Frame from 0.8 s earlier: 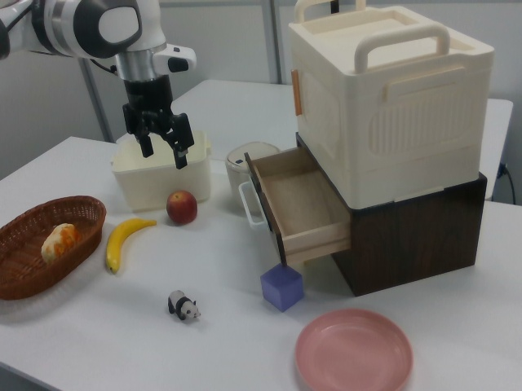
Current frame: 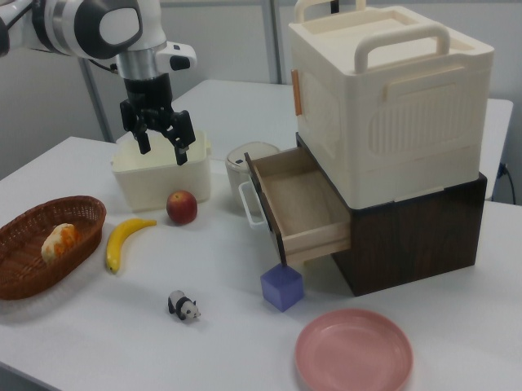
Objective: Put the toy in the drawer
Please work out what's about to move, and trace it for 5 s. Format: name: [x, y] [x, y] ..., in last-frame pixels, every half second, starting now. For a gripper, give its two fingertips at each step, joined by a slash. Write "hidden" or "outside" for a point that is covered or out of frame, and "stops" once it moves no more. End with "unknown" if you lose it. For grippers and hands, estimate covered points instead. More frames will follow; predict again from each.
toy panda: [184, 305] [184, 305] [184, 305] [184, 305] [184, 305] [184, 305] [184, 305] [184, 305] [189, 280] [194, 252] [195, 215]
gripper: [182, 163]/[148, 154] [177, 184]/[133, 183] [181, 223]/[137, 236] [186, 243]/[145, 261] [191, 258]/[150, 277] [196, 284]/[156, 300] [201, 294]/[162, 311] [194, 303]/[174, 312] [194, 301]/[178, 308] [206, 266]/[189, 273] [207, 217]/[191, 221]

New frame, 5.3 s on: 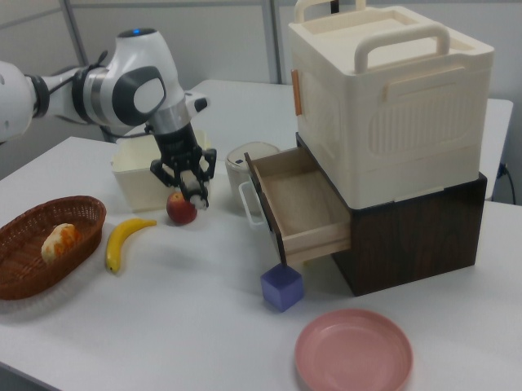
toy panda: [193, 192] [231, 181] [268, 170] [284, 175] [285, 192] [286, 209] stops
gripper: [205, 196]/[188, 199] [238, 164]/[221, 165] [285, 163]/[268, 163] [298, 175]/[281, 175] [297, 182]/[281, 181] [301, 183]/[276, 183] [301, 179]/[270, 179] [220, 143]/[184, 139] [179, 157]/[149, 148] [194, 152]/[166, 143] [192, 152]/[163, 143]

